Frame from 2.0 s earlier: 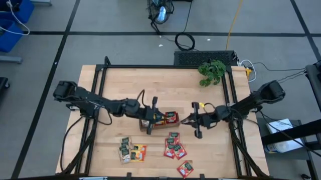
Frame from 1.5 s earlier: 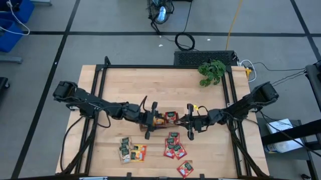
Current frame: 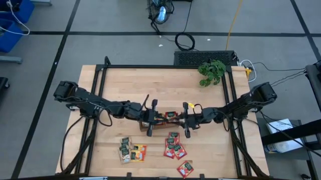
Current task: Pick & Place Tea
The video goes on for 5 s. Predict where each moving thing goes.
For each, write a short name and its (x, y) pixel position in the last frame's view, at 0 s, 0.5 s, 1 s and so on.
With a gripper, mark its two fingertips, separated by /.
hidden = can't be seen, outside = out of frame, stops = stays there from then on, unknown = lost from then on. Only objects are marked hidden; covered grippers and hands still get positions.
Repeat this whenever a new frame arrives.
robot's left gripper: (169, 120)/(169, 120) (166, 120)/(166, 120) (165, 118)/(165, 118) (165, 119)/(165, 119) (165, 119)/(165, 120) (143, 117)/(143, 121) (132, 110)/(132, 114) stops
robot's right gripper: (170, 122)/(170, 120) (174, 121)/(173, 113) (165, 122)/(165, 115) (166, 120)/(166, 116) (166, 119)/(166, 119) (165, 120)/(165, 120) (170, 116)/(170, 116) (163, 114)/(163, 114) (147, 121)/(147, 121) stops

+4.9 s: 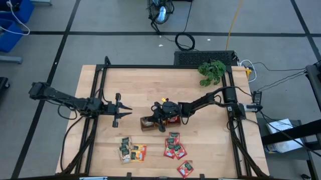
robot's right gripper: (147, 120)/(147, 120) (147, 121)/(147, 119) (147, 119)/(146, 113) (173, 119)/(173, 118) (195, 115)/(195, 115) (196, 112)/(196, 112) (193, 113)/(193, 113) (191, 117)/(191, 117) (191, 121)/(191, 121) (182, 134)/(182, 134) (183, 148)/(181, 141)

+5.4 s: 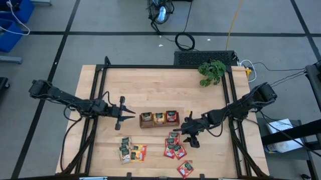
red tea packet: (180, 151) (180, 151) (180, 151) (180, 151) (180, 151) (180, 152) (180, 152) (182, 150) (178, 134) (175, 120) (173, 118)
robot's right gripper: (183, 142)/(181, 136) (182, 144)/(182, 137) (181, 147)/(180, 141) (181, 148)/(181, 142) (182, 150)/(181, 143) (179, 151)/(179, 145) (180, 147)/(179, 145) (182, 144)/(182, 144) (178, 135)/(178, 135) (175, 115)/(175, 115) (173, 115)/(173, 115)

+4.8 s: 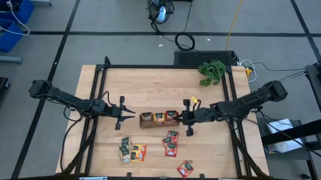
robot's left gripper: (136, 113)/(136, 117) (136, 112)/(136, 115) (136, 112)/(136, 115) (136, 112)/(136, 115) (136, 112)/(136, 115) (136, 112)/(136, 115) (137, 110)/(136, 113) (137, 111)/(136, 114) (137, 115)/(137, 119) (137, 140)/(136, 143) (133, 162)/(132, 166)
robot's right gripper: (173, 118)/(173, 118) (174, 112)/(174, 112) (175, 113)/(175, 113) (173, 114)/(173, 114) (174, 114)/(174, 114) (171, 110)/(172, 105) (172, 130)/(171, 124) (173, 137)/(171, 131) (172, 135)/(171, 133) (157, 146)/(157, 146) (149, 154)/(148, 154)

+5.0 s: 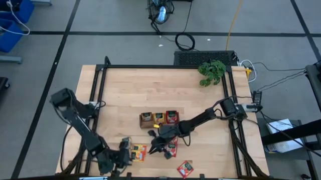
yellow tea packet: (137, 156) (137, 156) (137, 153) (136, 151) (137, 149) (137, 147) (138, 145) stops
robot's left gripper: (133, 162)/(132, 166) (135, 167)/(135, 171) (134, 159)/(134, 162) (136, 154)/(136, 157) (138, 150)/(138, 153) (136, 150)/(136, 153) (134, 151)/(135, 154) (134, 141)/(135, 144) (136, 139)/(136, 142) stops
robot's right gripper: (149, 154)/(148, 154) (143, 154)/(141, 148) (145, 152)/(143, 147) (146, 153)/(144, 148) (146, 153)/(144, 148) (145, 149)/(144, 144) (146, 151)/(144, 146) (145, 154)/(143, 151) (143, 149)/(143, 148) (145, 148)/(145, 148) (146, 147)/(146, 147)

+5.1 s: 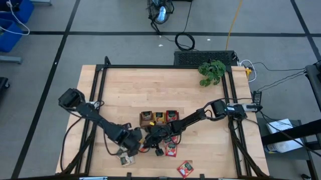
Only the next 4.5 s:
yellow tea packet: (140, 144) (140, 144) (140, 144) (140, 143) (139, 142) (139, 141) (140, 140) (141, 139) (142, 138) (143, 138)
orange tea packet: (141, 147) (141, 147) (141, 147) (141, 145) (140, 145) (139, 145) (141, 143) (142, 141) (144, 139) (145, 139)
robot's right gripper: (146, 147)/(146, 147) (146, 146)/(146, 146) (146, 146)/(146, 146) (145, 146)/(144, 146) (145, 147)/(145, 145) (146, 147)/(146, 147) (146, 147)/(146, 147) (144, 145)/(144, 145) (147, 143)/(146, 137) (146, 142)/(145, 134)

